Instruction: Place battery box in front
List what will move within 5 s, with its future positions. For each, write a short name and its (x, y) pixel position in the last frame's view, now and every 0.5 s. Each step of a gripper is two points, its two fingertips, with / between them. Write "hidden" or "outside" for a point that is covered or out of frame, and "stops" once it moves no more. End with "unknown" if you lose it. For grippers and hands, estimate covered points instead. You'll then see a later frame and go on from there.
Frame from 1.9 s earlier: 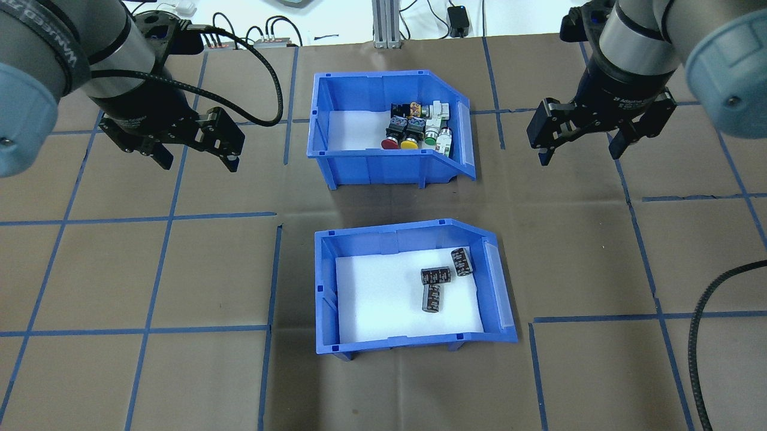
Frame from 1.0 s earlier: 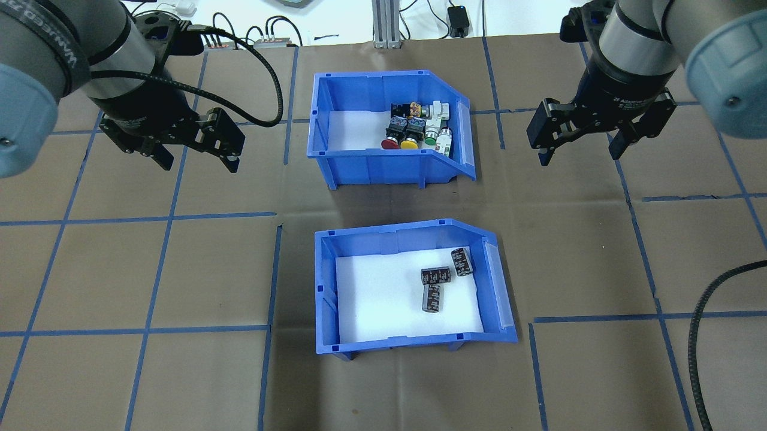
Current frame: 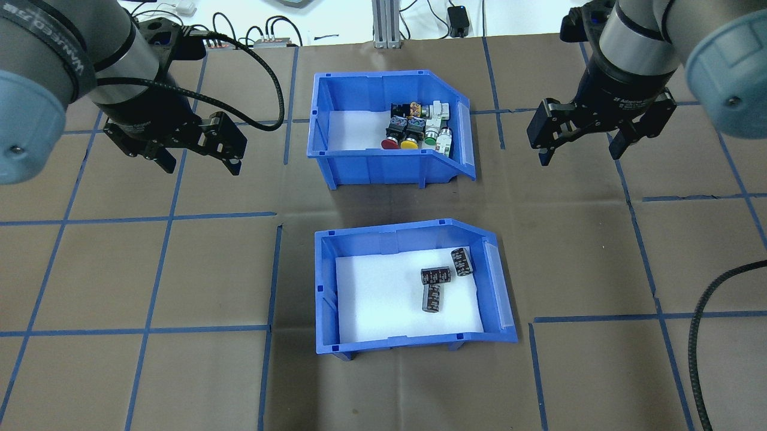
robot's left gripper: (176, 168)/(236, 170) (187, 187)/(246, 186) (219, 198)/(277, 177) (275, 254)/(312, 206) (325, 305)/(341, 249) (347, 330)/(355, 272) (365, 337)/(368, 281) (383, 354)/(383, 298) (389, 362)/(389, 309) (397, 353)/(397, 334) (430, 331)/(430, 331)
robot's right gripper: (544, 160)/(610, 155) (545, 161)/(611, 155) (534, 159)/(595, 147) (507, 131)/(555, 104) (437, 105)/(465, 67) (392, 134)/(404, 93) (368, 172)/(370, 131) (367, 176)/(368, 137) (374, 176)/(375, 137) (378, 170)/(378, 146) (376, 163)/(376, 157)

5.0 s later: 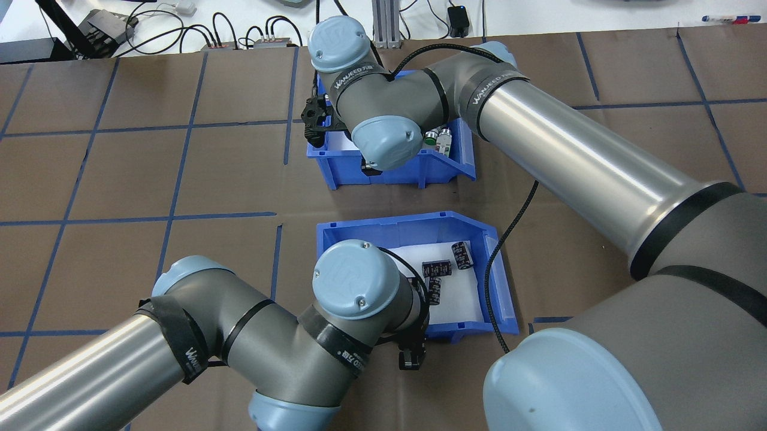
blue bin with black batteries: (415, 280) (435, 273) (415, 272) (366, 255) (331, 216) (341, 159) (380, 119) (400, 121) (407, 114) (380, 120) (379, 120)
blue bin with colored push buttons: (391, 129) (392, 120) (404, 80) (465, 53) (549, 47) (631, 70) (663, 102) (660, 117) (644, 150) (638, 167) (628, 187)
robot's left gripper: (431, 330)/(431, 330) (440, 323)/(440, 323) (405, 331)/(405, 331) (331, 311)/(331, 311) (314, 271)/(314, 271) (336, 200)/(336, 200) (376, 154)/(376, 154) (408, 152)/(408, 152) (403, 156)/(404, 138) (358, 160)/(361, 124) (349, 154)/(359, 116)
robot's right gripper: (376, 163)/(376, 158) (377, 150)/(377, 150) (388, 113)/(388, 113) (449, 80)/(449, 80) (539, 71)/(539, 71) (638, 102)/(638, 102) (676, 136)/(676, 136) (667, 169)/(667, 169) (661, 191)/(661, 191) (655, 212)/(655, 212) (647, 231)/(647, 231)

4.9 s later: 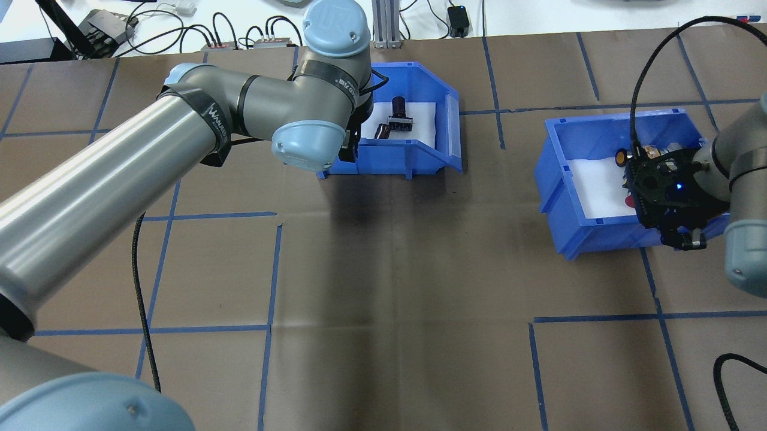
blue bin with colored push buttons: (632, 182) (607, 205) (557, 231) (516, 251) (493, 255) (459, 258) (434, 263) stops
robot's left gripper: (352, 156)/(359, 118) (320, 143)/(350, 105) (265, 143)/(315, 117) (250, 157)/(309, 149) (227, 177)/(284, 177) (218, 174)/(276, 175) (201, 175)/(263, 173) (193, 192)/(257, 190) (192, 188)/(254, 184) (181, 182)/(244, 181) (165, 171)/(230, 171)
robot's right gripper: (649, 226)/(649, 226) (625, 248)/(625, 248) (564, 271)/(564, 270) (513, 302)/(513, 302) (465, 309)/(465, 309) (432, 314)/(432, 314) (422, 337)/(421, 290) (426, 332)/(425, 277) (460, 300)/(467, 244) (527, 255)/(552, 204) (554, 177)/(607, 151)

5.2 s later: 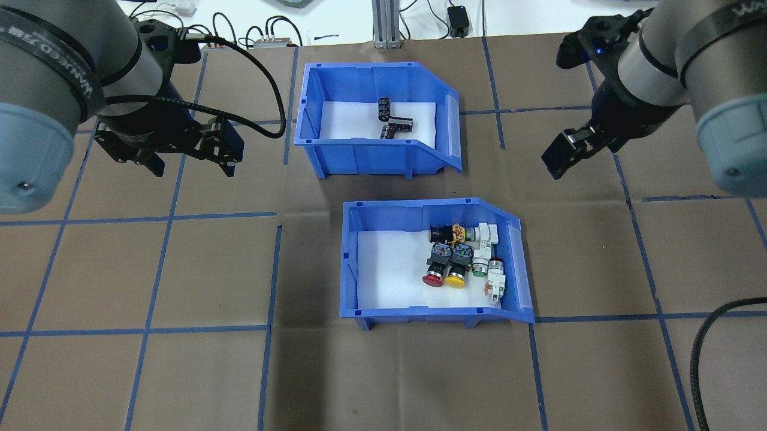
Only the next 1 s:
robot's right gripper: (547, 160)/(605, 146) (522, 136)/(584, 143) (537, 135)/(602, 140)

